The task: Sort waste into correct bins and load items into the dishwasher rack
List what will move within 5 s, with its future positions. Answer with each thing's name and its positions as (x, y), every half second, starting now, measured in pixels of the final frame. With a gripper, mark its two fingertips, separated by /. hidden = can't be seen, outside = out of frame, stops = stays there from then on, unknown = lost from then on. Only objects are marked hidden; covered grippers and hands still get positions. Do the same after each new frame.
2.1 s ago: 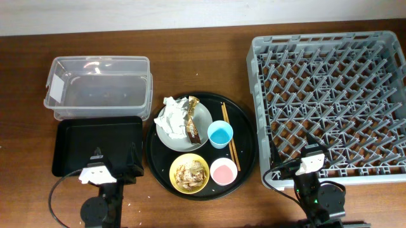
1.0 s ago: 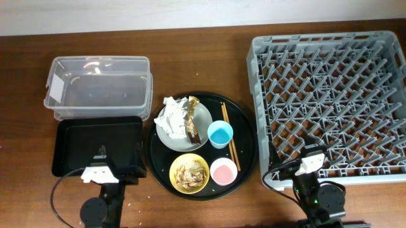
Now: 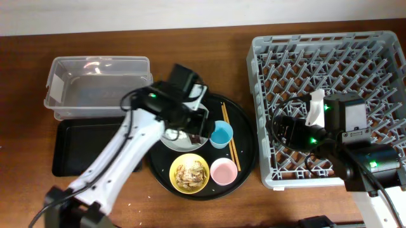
blue cup: (220, 134) (218, 112) (216, 90) (247, 107) (297, 139) (300, 144) stops
pink cup: (223, 171) (224, 171) (224, 171) (224, 171) (224, 171) (224, 171) (224, 140) (216, 95) (252, 104) (300, 120) (348, 135)
robot's left gripper: (185, 121)/(212, 128) (206, 119)/(206, 119) (202, 84)/(202, 84) (206, 91)/(209, 91) (179, 98)/(198, 102) (200, 125)/(219, 134) (215, 160)/(215, 160) (209, 97)/(209, 97) (210, 100)/(210, 100) (210, 100)/(210, 99) (186, 105)/(207, 107)
robot's right gripper: (267, 124)/(298, 130) (266, 131)/(297, 137) (228, 116)/(239, 95) (240, 105)/(245, 97) (307, 143)/(323, 148) (301, 113)/(332, 121) (300, 119)/(332, 127) (225, 125)/(237, 96) (234, 109)/(238, 83) (223, 110)/(225, 96) (345, 134)/(362, 146)

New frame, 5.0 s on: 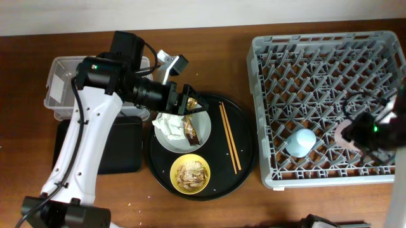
yellow bowl: (190, 174) (190, 174) (190, 172) (186, 164) (182, 161) (172, 157) (118, 130) (121, 126) (130, 137) (196, 166) (198, 169)
rice and peanut shell scraps: (191, 175) (191, 175) (189, 172) (181, 158) hidden hidden (113, 136) (121, 149) (113, 154) (114, 149) (114, 149)
robot's left gripper: (186, 105)/(207, 107) (184, 107)/(205, 109) (203, 170)/(217, 174) (208, 166)/(208, 166) (201, 166)/(201, 166) (198, 173)/(198, 173) (131, 121)/(131, 121) (119, 119)/(119, 119) (128, 129)/(128, 129) (212, 171)/(212, 171) (183, 116)/(202, 120)
robot's right gripper: (345, 134)/(362, 146) (330, 126)/(356, 144) (320, 109)/(346, 123) (319, 112)/(344, 127) stops

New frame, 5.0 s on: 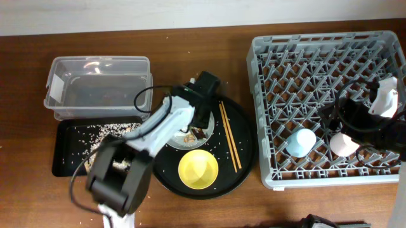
gold-brown wrapper: (193, 117) (193, 114) (163, 100) (124, 82) stops
crumpled white napkin: (174, 116) (175, 117) (176, 118) (177, 119) (178, 118) (162, 100) (111, 94) (104, 94) stops
robot's left gripper: (183, 116)/(202, 120) (198, 117)/(198, 117) (119, 80)/(120, 80) (171, 107)/(191, 109) (185, 111)/(185, 111) (164, 84)/(164, 84) (98, 68)/(135, 68) (60, 128)/(113, 129) (89, 122)/(134, 129) (122, 143)/(157, 151) (126, 143)/(159, 152)
robot's right gripper: (319, 111)/(345, 126) (319, 111)/(345, 126) (319, 111)/(345, 126) (319, 112)/(345, 127) (320, 112)/(346, 127) (320, 113)/(346, 128) (321, 115)/(350, 132) stops

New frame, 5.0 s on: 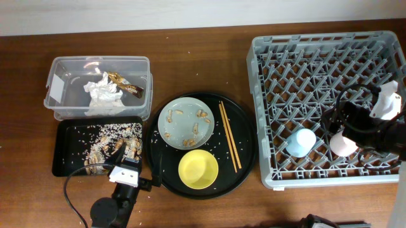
yellow bowl: (198, 169) (198, 169) (198, 169) (202, 169) (245, 144) (290, 118) (336, 92) (320, 90) (303, 89) stops
wooden chopstick: (228, 138) (228, 138) (228, 138) (228, 138) (227, 137) (227, 136) (226, 134) (225, 135) (228, 126) (256, 71) hidden
robot's right gripper: (322, 116)/(353, 133) (327, 107)/(360, 120) (209, 167)/(229, 161) (205, 167)/(219, 162) (222, 164)/(223, 164) (321, 101)/(321, 101) (347, 95)/(347, 95) (240, 113)/(264, 104) (226, 150)/(231, 148) (267, 96)/(268, 96) (228, 126)/(244, 122)

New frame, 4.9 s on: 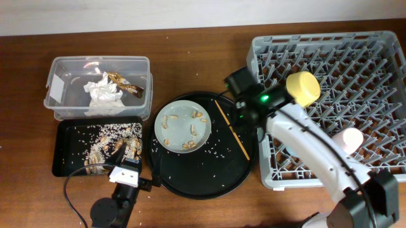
grey plate: (183, 127) (186, 119) (191, 115) (192, 115) (192, 115) (190, 117) (182, 105) (192, 110) (216, 101) (227, 76) (304, 63)
wooden chopstick: (232, 129) (235, 131) (268, 102) (272, 104) stops
robot's right gripper: (235, 121)/(251, 118) (239, 147)/(241, 147) (273, 113)/(273, 113) (212, 133)/(226, 131) (228, 118)/(232, 118) (210, 129)/(213, 130) (213, 105)/(213, 105) (233, 102)/(233, 102) (236, 98)/(236, 98) (254, 81)/(254, 81) (324, 58)/(324, 57)

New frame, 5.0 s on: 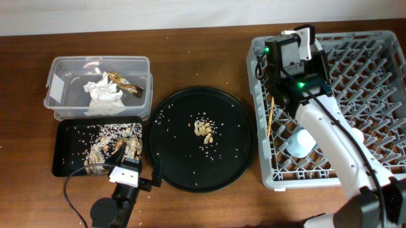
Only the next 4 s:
grey plate: (304, 63) (288, 74) (285, 77) stops
wooden chopstick: (272, 104) (275, 134) hidden (275, 141) stops
robot's right gripper: (324, 58)/(324, 57) (280, 81)/(298, 74) (250, 154)/(284, 126) (280, 155)/(315, 147) (273, 149)/(305, 142) stops

